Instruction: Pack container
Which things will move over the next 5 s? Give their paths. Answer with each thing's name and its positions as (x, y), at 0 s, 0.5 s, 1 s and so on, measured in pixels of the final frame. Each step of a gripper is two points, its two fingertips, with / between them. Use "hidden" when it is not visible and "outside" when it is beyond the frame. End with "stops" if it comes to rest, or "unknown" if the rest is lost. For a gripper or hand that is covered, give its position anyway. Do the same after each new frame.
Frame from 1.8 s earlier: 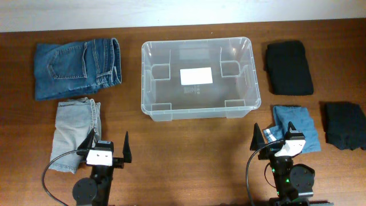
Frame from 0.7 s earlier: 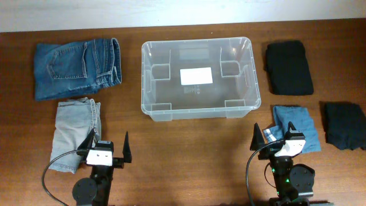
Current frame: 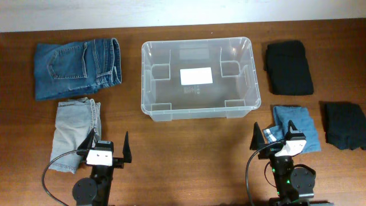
robot's right gripper: (256, 122)/(286, 120) (247, 122)/(278, 113) (253, 115)/(288, 105) (282, 75)/(321, 75) (310, 86)/(336, 109) (308, 106)/(324, 132) (307, 124)/(318, 151) (304, 127)/(313, 153) (304, 126)/(313, 151) (304, 123)/(313, 148) (307, 124)/(312, 143)

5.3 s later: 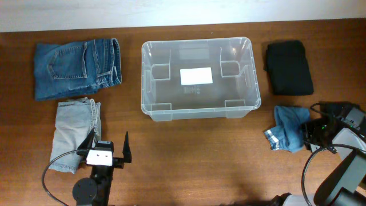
small blue folded garment: (290, 129) (283, 125) (296, 94) (268, 61) (210, 63) (193, 72) (176, 80) (173, 83) stops
robot's right gripper: (307, 128)/(310, 138) (299, 128)/(299, 128) (326, 83)/(326, 83) (264, 44)/(264, 44) (193, 54)/(194, 54) (177, 64)/(177, 64) (172, 72)/(175, 75) (164, 73)/(185, 82) (175, 60)/(200, 62) (183, 69)/(189, 69) (191, 81)/(193, 81)

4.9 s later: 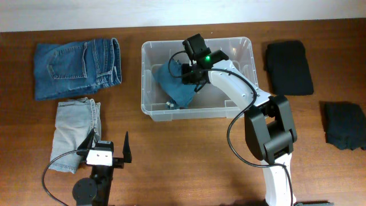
small blue folded garment: (176, 84) (173, 85) (171, 87) (170, 88) (172, 88) stops
robot's right gripper: (190, 79)/(192, 79) (184, 87)/(186, 87) (180, 92)/(180, 92) (172, 96)/(172, 96) (171, 82)/(174, 82) (169, 97)/(169, 97) (167, 99)/(167, 99) (167, 70)/(170, 69) (175, 75)/(176, 75) (176, 76)/(177, 76) (168, 81)/(169, 81)

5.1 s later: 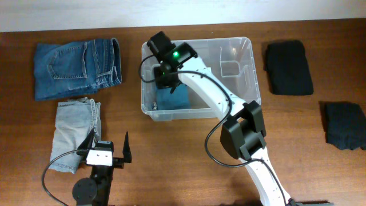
robot's right gripper: (167, 84)/(168, 84) (167, 97)/(167, 97) (170, 73)/(173, 72) (180, 81)/(183, 81) (183, 84)/(187, 84) (199, 49)/(224, 50) (296, 41)/(325, 53) (352, 89)/outside outside outside outside

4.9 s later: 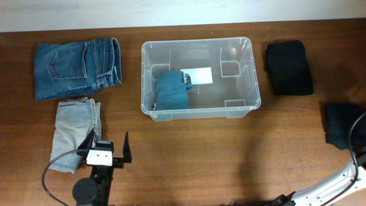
small dark folded garment: (345, 126) (345, 126) (345, 124) (342, 114) (339, 103) (343, 83) (277, 35) (204, 64) (205, 73) (205, 81) (205, 85)
robot's right gripper: outside (365, 123)/outside (364, 121)/outside (364, 124)/(365, 133) (353, 119)/(353, 120) (362, 74)/(362, 75) (274, 29)/(274, 29) (206, 54)/(207, 54) (208, 64)/(208, 64) (208, 72)/(208, 72) (207, 76)/(209, 77)

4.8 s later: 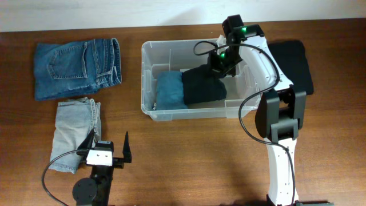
robot's right gripper: (208, 76)/(208, 77) (199, 74)/(220, 81) (201, 75)/(223, 81) (193, 77)/(215, 82) (196, 66)/(219, 69) (210, 68)/(223, 69) (218, 87)/(219, 87) (214, 88)/(214, 88) (216, 78)/(217, 78) (196, 84)/(198, 84) (190, 93)/(191, 92)

